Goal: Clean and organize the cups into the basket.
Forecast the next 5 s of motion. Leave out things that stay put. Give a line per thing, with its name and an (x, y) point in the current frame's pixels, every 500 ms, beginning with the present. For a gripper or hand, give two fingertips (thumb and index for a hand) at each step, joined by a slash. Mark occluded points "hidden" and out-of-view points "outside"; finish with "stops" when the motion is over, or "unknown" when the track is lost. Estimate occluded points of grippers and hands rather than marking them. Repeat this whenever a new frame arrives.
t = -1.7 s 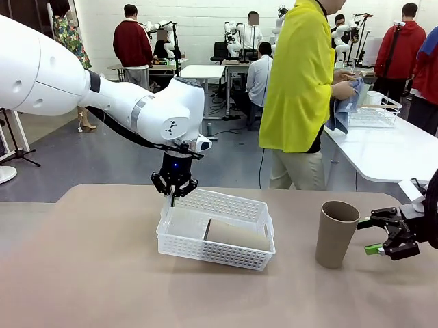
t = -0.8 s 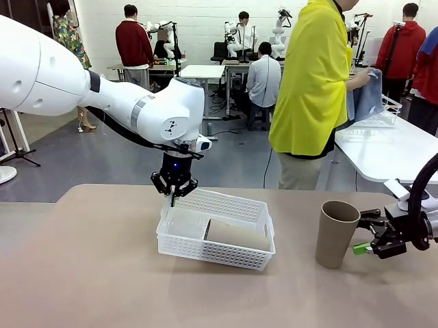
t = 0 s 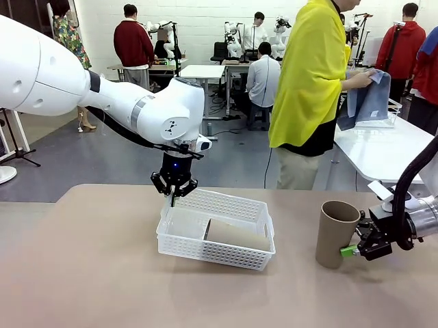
brown cup: (337, 234) (336, 234) (344, 207) (352, 171) (327, 167) (302, 163) (272, 180) (249, 198) (242, 199) (238, 205) (234, 213)
blue-grey cloth: (363, 98) (364, 88) (367, 86) (369, 87) (368, 86) (367, 84) (365, 88) (363, 93) (360, 94) hidden hidden
hand on the left: (374, 71)/(375, 78) (366, 65)/(375, 67) (364, 65)/(377, 66) (366, 69)/(379, 70) (361, 68)/(375, 71) (356, 67)/(371, 72) outside outside outside outside outside
robot's right gripper: (330, 231)/(342, 253) (325, 241)/(327, 245) (326, 229)/(337, 246) (347, 165)/(359, 179) (350, 159)/(362, 172) (323, 162)/(333, 176) (261, 192)/(264, 203) (256, 198)/(257, 210) (245, 199)/(247, 213) (240, 205)/(244, 220) (241, 204)/(245, 221)

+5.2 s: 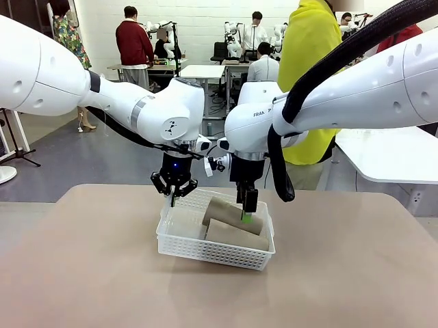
mint green cup: hidden hidden hidden hidden hidden (363, 93) (373, 121) (351, 201) (345, 220) (344, 223) (343, 227)
blue-grey cloth: hidden (357, 109) (359, 107) hidden hidden (359, 112) (357, 119) (363, 122) (359, 117) (352, 110) (346, 102)
hand on the left: outside outside outside outside outside (371, 81)/(382, 85) (372, 110)/(382, 119) (351, 173)/(341, 198) (350, 154)/(343, 175) (356, 114)/(355, 128) (361, 74)/(368, 81)
hand on the right: outside outside outside outside outside outside (373, 77)/(380, 86) (378, 79)/(385, 92) (372, 77)/(379, 88) (364, 74)/(370, 82) (355, 72)/(361, 77)
robot's right gripper: (241, 203)/(245, 220) (240, 200)/(244, 218) (265, 187)/(269, 204) (309, 146)/(326, 170) (409, 154)/outside (421, 181)/outside (427, 181)/outside (425, 181)/outside (425, 181)/outside (420, 183)/outside (377, 202)/(390, 221)

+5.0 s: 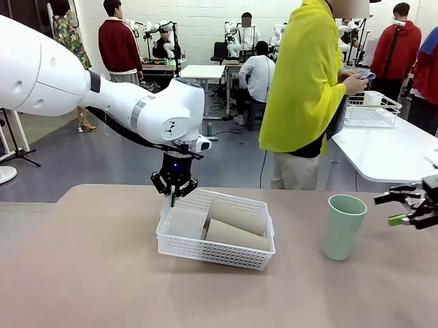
mint green cup: (343, 227) (343, 227) (343, 227) (343, 227) (342, 227) (341, 227) (340, 225) (347, 204) (365, 141) (355, 144) (332, 150)
blue-grey cloth: (346, 102) (345, 104) (348, 106) (355, 105) (362, 103) (370, 105) (387, 117) (406, 143) (415, 150) (414, 149) (411, 148)
hand on the left: (361, 74)/(368, 81) (361, 73)/(369, 80) (366, 71)/(373, 77) (378, 68)/(385, 73) (392, 65)/(399, 69) (410, 70)/(417, 75) (434, 92)/(437, 98) outside (421, 147)/(417, 155) outside outside
hand on the right: (355, 72)/(361, 77) (354, 71)/(361, 76) (356, 71)/(362, 76) (360, 72)/(365, 77) (364, 73)/(368, 79) (371, 74)/(374, 81) (399, 84)/(398, 92) (404, 103)/(408, 111) outside outside outside
robot's right gripper: (377, 202)/(390, 221) (353, 213)/(365, 230) (349, 217)/(362, 233) (347, 221)/(361, 237) (340, 224)/(356, 240) (330, 225)/(347, 241) (330, 234)/(334, 237) (333, 205)/(351, 218) (348, 148)/(367, 155) (346, 150)/(366, 158) (307, 150)/(317, 160)

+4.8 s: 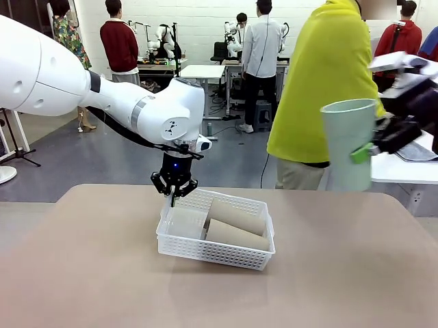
mint green cup: (350, 145) (305, 157) (275, 175) (267, 183) (261, 186) (248, 198) (242, 208) (242, 210) (242, 212) stops
blue-grey cloth: (413, 149) (407, 148) (401, 145) stops
hand on the left: outside (396, 126)/(393, 135) (408, 128)/(410, 137) (417, 138)/(422, 147) (405, 140)/(406, 149) outside outside outside outside (336, 182)/(330, 187) (336, 182)/(330, 187)
robot's right gripper: (337, 150)/(354, 159) (287, 156)/(289, 165) (281, 184)/(278, 194) (271, 186)/(270, 197) (269, 187)/(267, 199) (247, 200)/(246, 215) (246, 207)/(244, 222) (244, 210)/(244, 225) stops

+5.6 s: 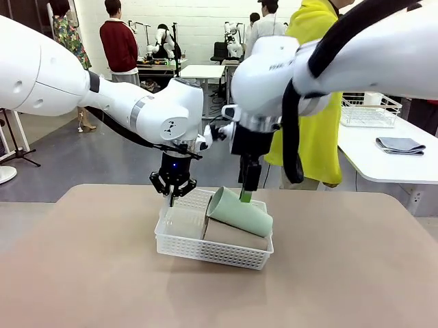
white perforated basket: (214, 230) (214, 230) (215, 230) (215, 230) (215, 230) (215, 230) (214, 228) (182, 227) (152, 222) (133, 218) (124, 212)
brown cup: (234, 219) (234, 219) (234, 219) (234, 219) (234, 219) (234, 219) (235, 218) (206, 217) (178, 213) (160, 211) (151, 205)
brown cup: (235, 238) (235, 238) (235, 238) (235, 238) (235, 238) (235, 238) (235, 237) (198, 237) (166, 232) (152, 229) (143, 222)
mint green cup: (239, 213) (238, 213) (238, 213) (238, 213) (238, 213) (238, 213) (239, 212) (209, 213) (179, 209) (162, 204) (153, 198)
robot's left gripper: (171, 204)/(169, 204) (171, 204)/(169, 204) (171, 204)/(169, 204) (171, 204)/(170, 204) (171, 204)/(170, 204) (171, 204)/(170, 204) (172, 204)/(170, 203) (155, 194)/(153, 193) (119, 189)/(118, 188) (101, 193)/(99, 192) (101, 192)/(100, 191)
robot's right gripper: (243, 182)/(245, 200) (285, 168)/(291, 186) (355, 178)/(370, 198) (400, 191)/(420, 210) (399, 192)/(419, 211) (399, 192)/(419, 211) (400, 192)/(420, 211) (434, 210)/outside outside outside outside

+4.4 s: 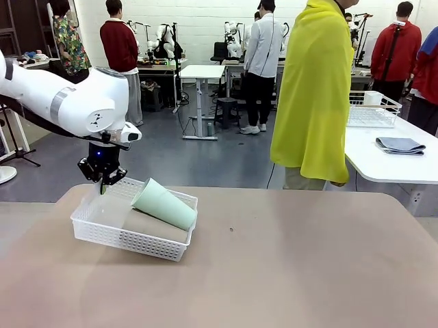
white perforated basket: (135, 219) (126, 213) (115, 207) (96, 203) (80, 200) (82, 203) (83, 207) stops
brown cup: (162, 212) (153, 206) (142, 200) (123, 195) (107, 191) (105, 195) (103, 199) stops
brown cup: (154, 230) (145, 223) (134, 217) (115, 212) (99, 208) (97, 211) (95, 214) stops
mint green cup: (164, 205) (154, 199) (143, 194) (124, 189) (108, 185) (105, 187) (103, 190) stops
hand on the left: (344, 182)/(338, 186) (344, 182)/(338, 186) (343, 182)/(337, 186) (338, 181)/(332, 185) (334, 181)/(328, 185) (332, 181)/(326, 185) (329, 182)/(324, 185) stops
robot's left gripper: (102, 192)/(100, 192) (102, 192)/(101, 192) (75, 182)/(74, 181) (53, 176)/(51, 175) (51, 180)/(49, 180) (57, 178)/(56, 178) (65, 185)/(47, 180) (68, 186)/(44, 179) (69, 184)/(41, 177) (37, 169)/(1, 167) (13, 187)/outside

